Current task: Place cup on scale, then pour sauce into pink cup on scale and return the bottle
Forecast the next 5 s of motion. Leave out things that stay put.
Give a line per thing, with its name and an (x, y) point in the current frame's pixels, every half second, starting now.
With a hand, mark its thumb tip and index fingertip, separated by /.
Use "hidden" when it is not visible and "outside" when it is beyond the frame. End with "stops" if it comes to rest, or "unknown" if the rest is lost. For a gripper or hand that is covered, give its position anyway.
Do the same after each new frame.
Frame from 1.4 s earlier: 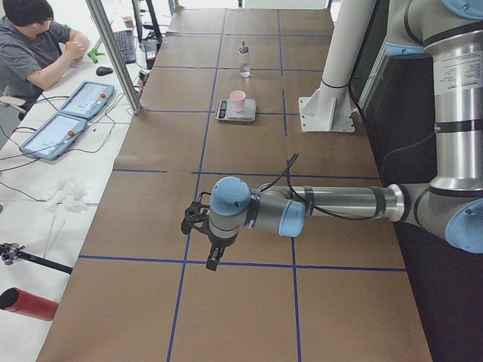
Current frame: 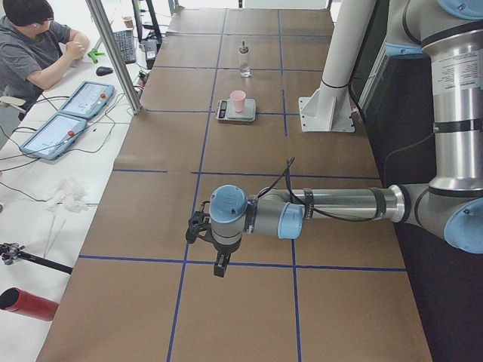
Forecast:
hand on the left: (79, 44)/(83, 48) (79, 44)/(84, 48) (83, 46)/(87, 51) (82, 53)/(88, 56) stops

